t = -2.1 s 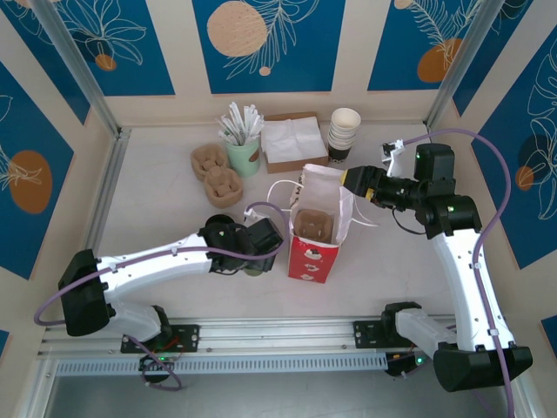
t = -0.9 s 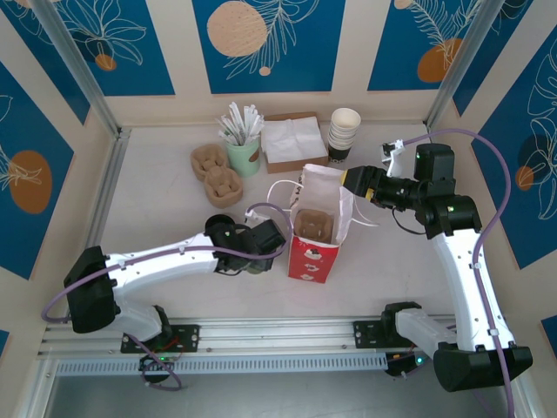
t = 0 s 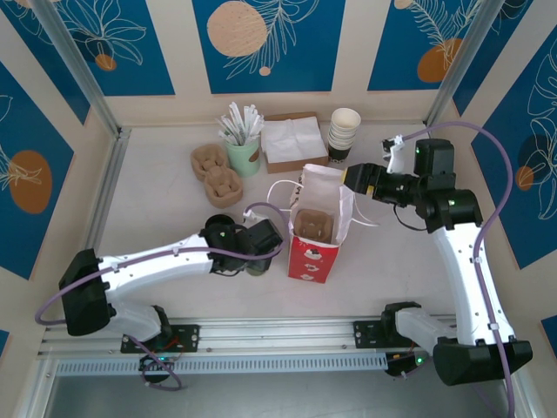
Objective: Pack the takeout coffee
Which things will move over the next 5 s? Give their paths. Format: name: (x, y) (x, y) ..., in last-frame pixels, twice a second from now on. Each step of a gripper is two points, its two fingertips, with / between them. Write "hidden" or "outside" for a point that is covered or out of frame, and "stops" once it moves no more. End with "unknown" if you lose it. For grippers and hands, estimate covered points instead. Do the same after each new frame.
green coffee cup with black lid: (256, 259) (254, 242) (252, 225) (259, 226) (265, 210) (276, 205) (284, 203) (293, 207) (293, 214) (293, 221) hidden
red paper bag: (319, 223) (319, 223) (319, 223) (319, 223) (316, 222) (294, 224) (288, 230) stops
brown pulp cup carrier: (312, 234) (312, 234) (312, 234) (312, 234) (312, 233) (296, 234) (291, 241) (291, 243) (289, 243) (286, 242) (284, 242)
robot's left gripper: (242, 247)/(263, 253) (237, 228)/(260, 235) (231, 213)/(254, 223) (237, 212)/(259, 224) (240, 197)/(262, 210) (255, 190)/(277, 205) (262, 187)/(284, 201) (276, 192)/(298, 206) (281, 199)/(302, 212) (289, 206)/(310, 218) (282, 206)/(303, 217)
robot's right gripper: (343, 176)/(358, 181) (337, 159)/(353, 154) (322, 166)/(336, 157) (315, 177)/(325, 170) (308, 174)/(311, 172) (311, 174)/(313, 174) (307, 180)/(308, 180) (305, 181)/(307, 181) (302, 183)/(304, 182) stops

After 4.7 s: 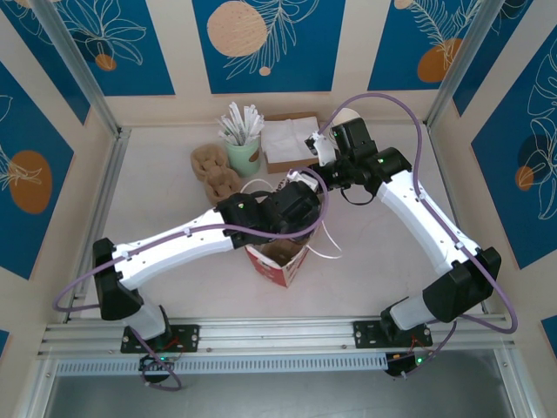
red paper bag: (285, 230) (284, 230) (283, 231) (281, 232) (278, 237) (275, 243) (278, 239) (281, 235) (278, 233) stops
brown pulp cup carrier: (285, 242) (283, 242) (280, 241) (278, 242) (278, 247) stops
robot's left gripper: (287, 206)/(309, 217) (273, 205)/(295, 215) (265, 200)/(288, 211) (276, 208)/(297, 220) (275, 214)/(295, 226) (275, 217)/(295, 230) (279, 214)/(299, 227) (280, 212)/(301, 226) (275, 214)/(296, 227) (272, 215)/(293, 228) (271, 214)/(291, 227)
robot's right gripper: (299, 183)/(301, 182) (299, 183)/(301, 183) (299, 189)/(301, 189) (296, 188)/(298, 187) (294, 193)/(295, 192) (292, 198)/(293, 197) (294, 191)/(295, 190) (294, 190)/(296, 188) (295, 189)/(297, 188) (293, 189)/(294, 188) (289, 190)/(290, 189)

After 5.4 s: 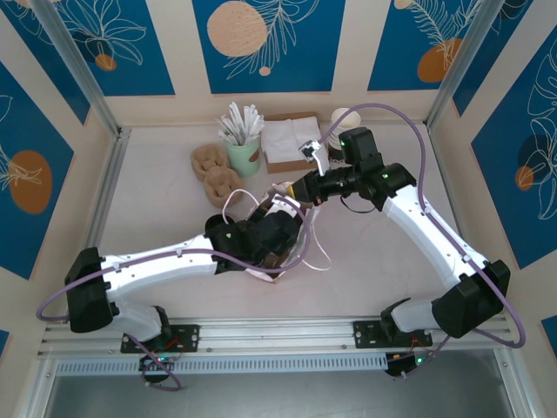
red paper bag: (276, 233) (276, 233) (276, 233) (276, 233) (273, 233) (269, 233) (268, 231) (268, 226) (269, 223) stops
robot's left gripper: (269, 213)/(289, 226) (269, 213)/(289, 226) (269, 214)/(288, 226) (267, 213)/(286, 226) (267, 214)/(286, 226) (265, 215)/(285, 226) (262, 213)/(283, 222) (264, 208)/(284, 216) (266, 205)/(284, 211) (266, 203)/(285, 209) (268, 201)/(286, 206)
robot's right gripper: (287, 191)/(289, 190) (287, 191)/(288, 190) (288, 191)/(289, 190) (287, 191)/(288, 190) (287, 191)/(288, 190) (286, 188)/(291, 185) (303, 152)/(313, 150) (314, 153)/(324, 153) (317, 166)/(327, 168) (312, 168)/(322, 171) (307, 173)/(318, 176)

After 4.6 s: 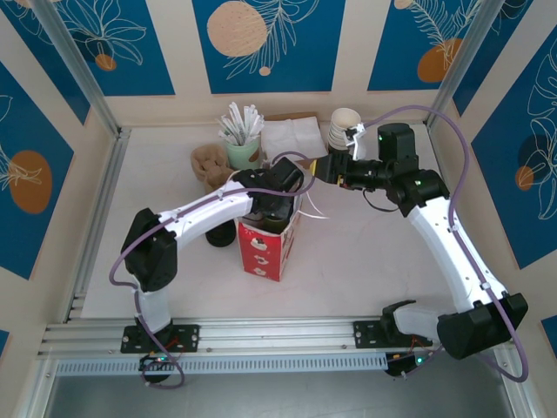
green coffee cup with black lid: (275, 217) (276, 215) (277, 214) (280, 209) (281, 206) (279, 204) (278, 203) (278, 203) (275, 203) (267, 205) (260, 207)
red paper bag: (271, 221) (272, 219) (272, 219) (274, 212) (276, 209) (277, 208) (278, 207) (278, 207) (277, 207) (275, 211) (273, 215)
brown pulp cup carrier: hidden hidden hidden hidden hidden hidden (277, 222) (277, 222) (275, 222) (271, 225) (267, 230)
robot's left gripper: (266, 203)/(285, 208) (268, 201)/(286, 206) (267, 201)/(287, 206) (266, 198)/(292, 205) (265, 192)/(292, 198) (264, 189)/(288, 192) (264, 171)/(291, 173) (203, 153)/(238, 152) (185, 156)/(221, 154) (183, 159)/(218, 156) (180, 158)/(216, 156)
robot's right gripper: (311, 169)/(321, 172) (308, 173)/(320, 177) (309, 178)/(322, 183) (318, 161)/(334, 167) (326, 161)/(342, 170) (322, 167)/(337, 177) (313, 169)/(329, 178) (299, 164)/(316, 170) (293, 165)/(296, 166) (286, 169)/(288, 169) (280, 173)/(281, 173)

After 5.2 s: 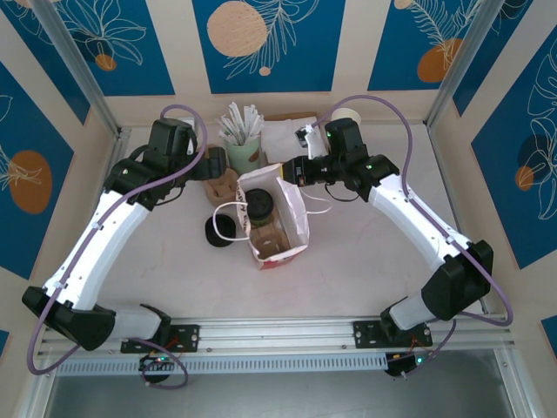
white wrapped straw: (239, 128) (239, 128) (239, 128) (239, 128) (239, 128) (239, 128) (239, 128) (240, 128) (241, 129) (241, 126) (239, 114)
robot's left gripper: (181, 159)/(217, 157) (183, 160)/(218, 158) (184, 161)/(219, 159) (179, 148)/(214, 143) (182, 130)/(211, 121) (203, 115)/(222, 108) (219, 117)/(233, 112) (234, 123)/(246, 119) (234, 125)/(241, 123) (234, 114)/(236, 114) (230, 88)/(231, 88)
robot's right gripper: (280, 172)/(282, 172) (279, 175)/(282, 175) (276, 173)/(286, 175) (298, 129)/(313, 134) (299, 113)/(311, 122) (296, 121)/(308, 129) (302, 129)/(314, 137) (319, 130)/(330, 138) (331, 136)/(342, 144) (337, 142)/(348, 151) (343, 138)/(354, 145)

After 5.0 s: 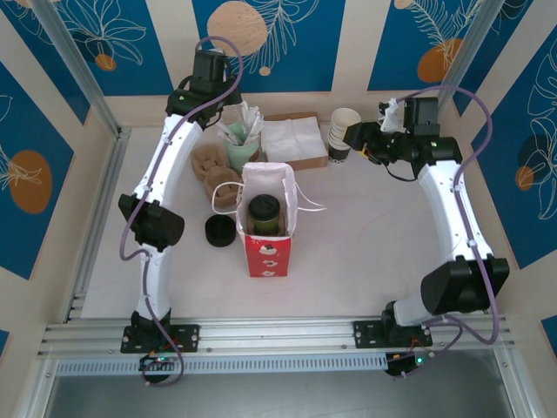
white wrapped straw: (239, 114) (231, 106) (223, 98) (224, 111) (239, 155) (253, 199) (253, 221) (252, 229) hidden hidden hidden
robot's left gripper: (230, 88)/(231, 88) (232, 90)/(233, 90) (215, 63)/(216, 63) (192, 77)/(194, 77) (220, 123)/(221, 124) (243, 165)/(244, 166) (252, 193)/(253, 194) (258, 208)/(259, 210) (255, 202)/(265, 211) (221, 175)/(249, 197) (201, 178)/(233, 196)
robot's right gripper: (343, 138)/(354, 146) (347, 159)/(357, 165) (349, 166)/(359, 172) (348, 168)/(358, 174) (345, 169)/(355, 175) (346, 170)/(356, 176) (346, 170)/(356, 176) (347, 172)/(357, 178) (348, 172)/(358, 177) (348, 166)/(359, 171) (334, 129)/(346, 135)

